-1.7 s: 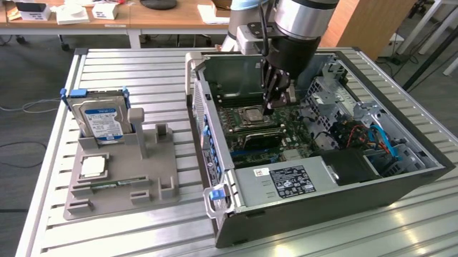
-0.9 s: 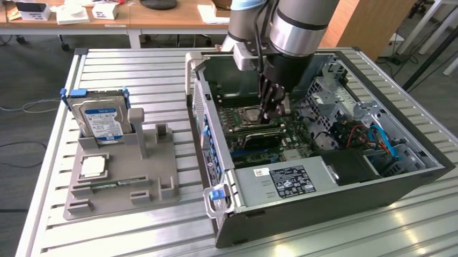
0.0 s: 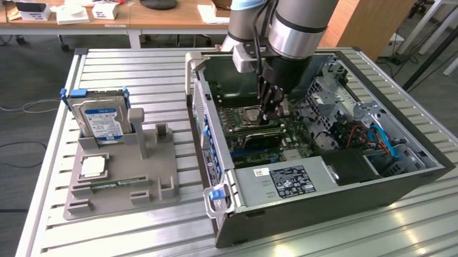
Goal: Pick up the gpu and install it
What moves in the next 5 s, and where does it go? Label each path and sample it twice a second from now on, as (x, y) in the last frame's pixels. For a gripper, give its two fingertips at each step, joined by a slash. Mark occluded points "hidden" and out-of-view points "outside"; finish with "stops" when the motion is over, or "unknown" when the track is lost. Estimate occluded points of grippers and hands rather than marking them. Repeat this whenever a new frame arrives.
black robot gripper: (263, 124)/(263, 121) (262, 123)/(262, 120) (261, 124)/(261, 120) (260, 125)/(260, 121) (260, 126)/(259, 123) (259, 128)/(259, 124) (259, 129)/(258, 125) (258, 130)/(258, 127) stops

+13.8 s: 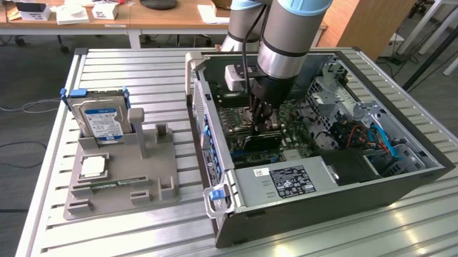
black robot gripper: (255, 135)/(254, 131) (255, 134)/(254, 131) (256, 134)/(255, 130) (256, 133)/(255, 130) (256, 132)/(256, 129) (257, 129)/(257, 125) (259, 126)/(258, 122) (260, 123)/(259, 119) (261, 119)/(260, 115) (263, 115)/(262, 111) (264, 111)/(263, 107)

